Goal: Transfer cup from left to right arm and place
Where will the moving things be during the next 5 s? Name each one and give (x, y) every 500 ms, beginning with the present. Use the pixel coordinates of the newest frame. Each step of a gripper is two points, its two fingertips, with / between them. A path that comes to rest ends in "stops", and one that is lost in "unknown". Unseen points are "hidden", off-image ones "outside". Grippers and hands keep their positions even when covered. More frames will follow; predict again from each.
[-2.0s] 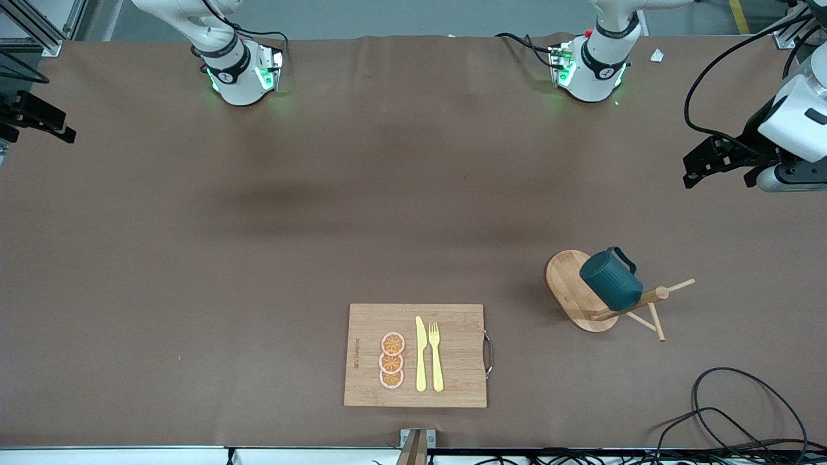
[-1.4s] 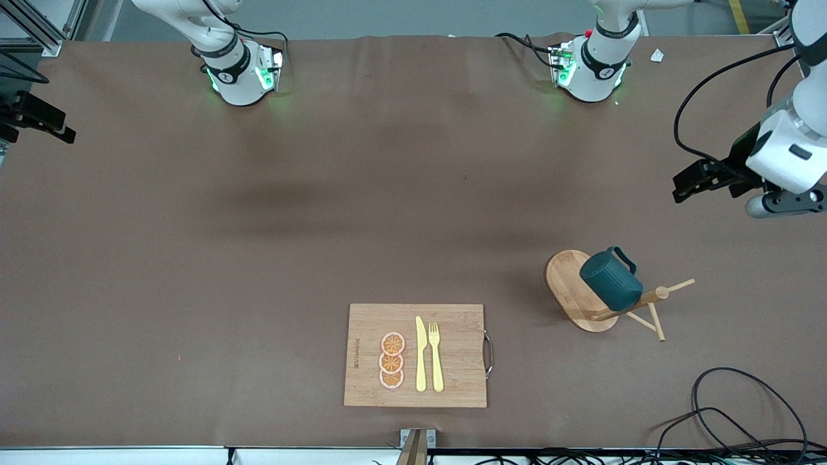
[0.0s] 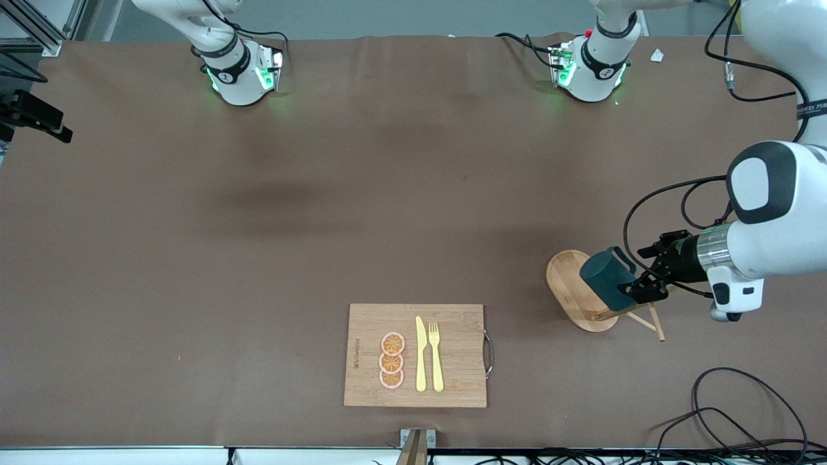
dark teal mug: (611, 279) (609, 281) (608, 283) (606, 283) (607, 279) (597, 266) (565, 252) (526, 237) (488, 223) (441, 203) (402, 179)
robot's left gripper: (622, 288)/(640, 255) (611, 299)/(627, 266) (601, 303)/(616, 272) (601, 303)/(615, 274) (604, 299)/(617, 270) (594, 286)/(607, 254) (581, 274)/(594, 242) (551, 260)/(568, 228) (486, 239)/(510, 213) (422, 206)/(454, 188) (378, 178)/(413, 169)

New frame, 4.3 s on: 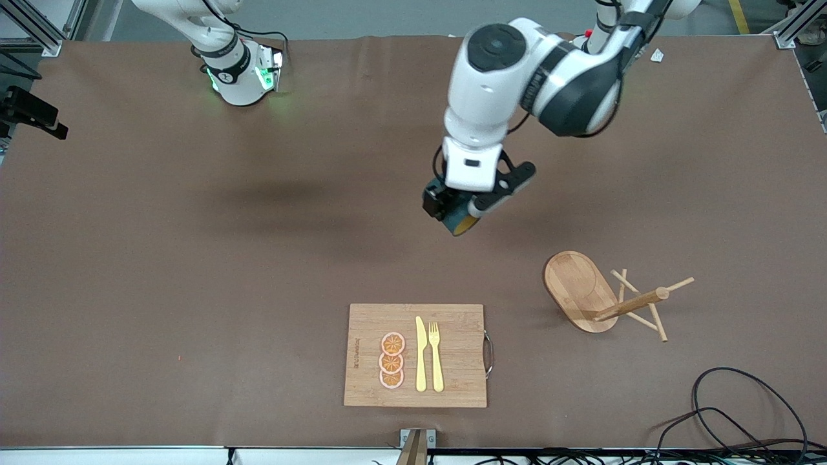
dark teal mug: (456, 213) (413, 183) (382, 176) (358, 186) (359, 196) (360, 206) stops
robot's left gripper: (438, 216)/(468, 195) (390, 185)/(425, 173) (365, 177)/(399, 172) (343, 186)/(376, 186) (337, 196)/(367, 200) (347, 210)/(375, 215) (347, 211)/(376, 216) (347, 207)/(375, 212) (350, 199)/(382, 203) (353, 189)/(385, 187) (347, 172)/(382, 166)
robot's right gripper: (9, 133)/(64, 134) (9, 133)/(64, 135) (8, 136)/(63, 138) (13, 155)/(66, 158) (21, 181)/(71, 185) (27, 199)/(75, 204) (32, 205)/(78, 210) (47, 209)/(89, 223) (64, 210)/(101, 230) (98, 208)/(131, 236) (159, 201)/(183, 237)

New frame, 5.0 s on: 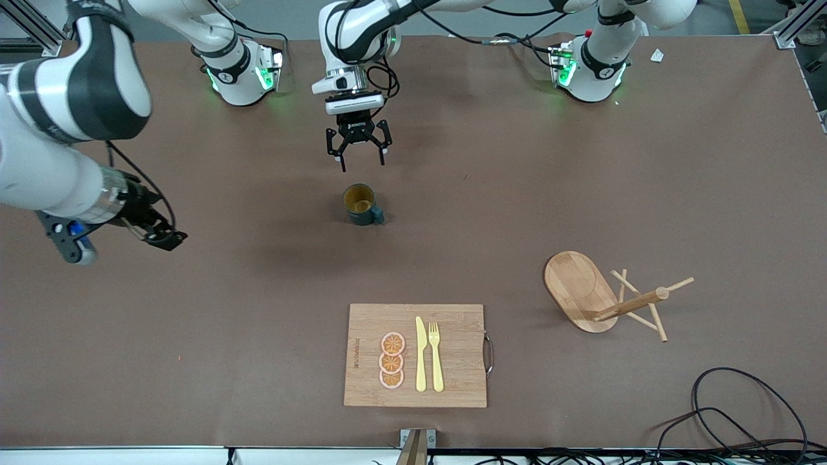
dark teal mug: (362, 205) (362, 205) (362, 205) (362, 205) (362, 205) (362, 205) (362, 206) (356, 211) (329, 218) (274, 226) (212, 233)
robot's left gripper: (347, 172)/(382, 165) (359, 184)/(399, 177) (409, 219)/(453, 214) (468, 249)/(516, 246) (516, 256)/(565, 248) (543, 250)/(593, 242) (567, 247)/(618, 241) (628, 235)/(682, 233) (670, 209)/(728, 214) (703, 196)/(762, 200) (716, 186)/(777, 187)
robot's right gripper: (159, 201)/(183, 237) (229, 199)/(238, 239) (292, 187)/(296, 225) (346, 172)/(346, 205) (358, 166)/(358, 197) (360, 175)/(360, 201) (360, 187)/(360, 191) (350, 193)/(351, 195) (315, 210)/(316, 211) (254, 231)/(256, 231) (188, 245)/(189, 243)

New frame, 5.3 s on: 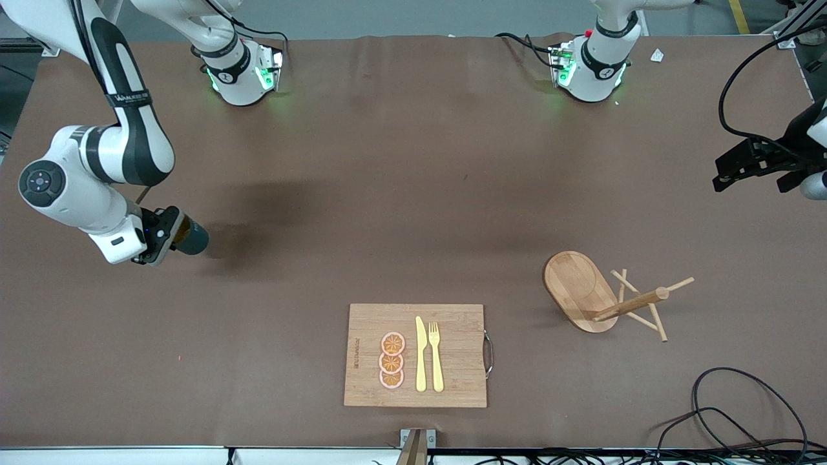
robot's right gripper: (171, 248)/(171, 246) (164, 259)/(164, 257) (174, 255)/(174, 254) (179, 255)/(178, 253) (172, 253)/(171, 251) (179, 256)/(177, 251) (175, 263)/(169, 235) (141, 252)/(151, 215) (96, 252)/(124, 216) (58, 231)/(102, 210) (49, 206)/(98, 201)

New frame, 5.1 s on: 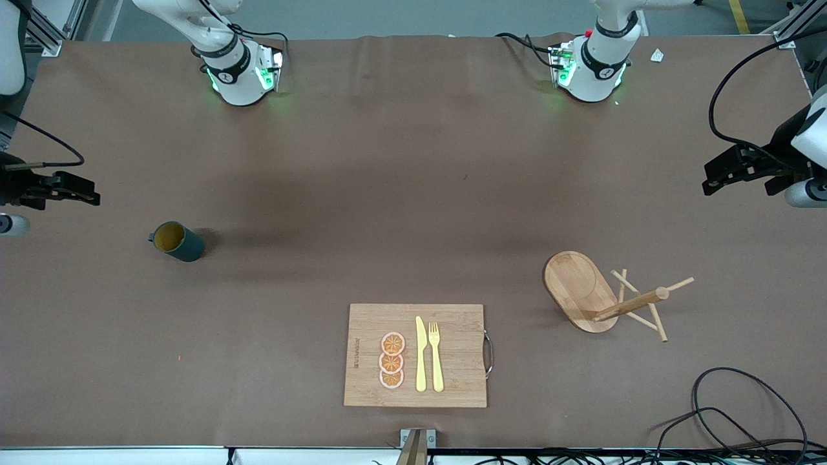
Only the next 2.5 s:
robot's right gripper: (46, 205)/(96, 200) (51, 204)/(104, 199) (48, 189)/(99, 185) (40, 165)/(93, 162) (30, 152)/(85, 149) (20, 144)/(75, 143)

